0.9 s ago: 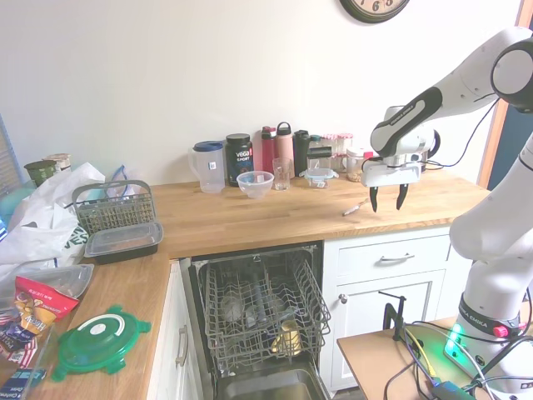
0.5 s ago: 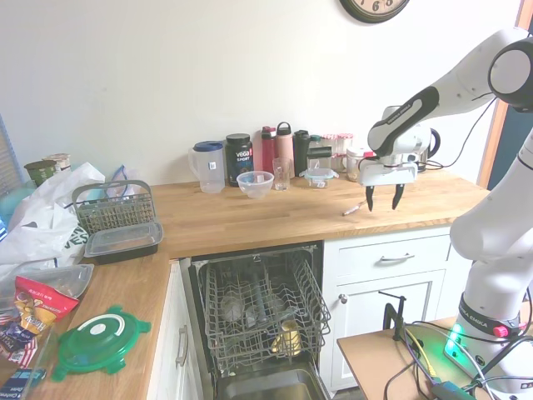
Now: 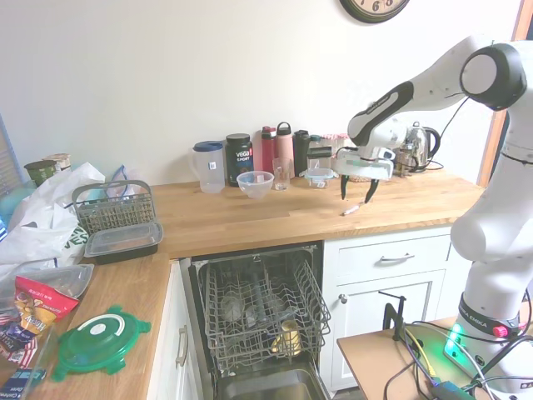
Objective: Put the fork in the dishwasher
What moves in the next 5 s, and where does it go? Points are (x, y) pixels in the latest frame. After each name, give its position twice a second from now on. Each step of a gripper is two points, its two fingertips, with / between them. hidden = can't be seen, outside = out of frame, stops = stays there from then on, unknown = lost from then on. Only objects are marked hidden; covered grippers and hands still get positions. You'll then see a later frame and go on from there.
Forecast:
fork with white handle: (356, 208) (356, 208) (356, 208) (356, 208) (357, 201) (359, 195) (351, 197) (320, 225) (291, 251) (275, 270) (277, 278)
robot gripper with black fingers: (343, 199)/(366, 202) (341, 206)/(365, 210) (343, 208)/(360, 211) (346, 209)/(354, 212) (350, 203)/(357, 205) (354, 196)/(360, 197) (349, 198)/(354, 199) (318, 225)/(323, 224) (289, 252)/(294, 249) (273, 273)/(278, 270) (276, 280)/(281, 277)

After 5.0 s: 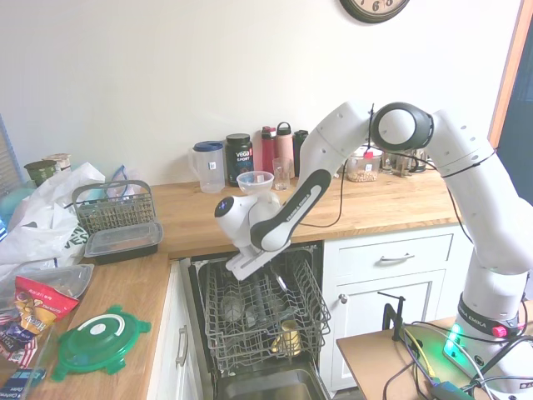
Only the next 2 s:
fork with white handle: (277, 278) (279, 296) (280, 304) (281, 312) (281, 318)
robot gripper with black fingers: (276, 280)/(281, 277) (277, 298)/(282, 295) (273, 301)/(284, 294) (269, 303)/(285, 292) (266, 305)/(286, 290)

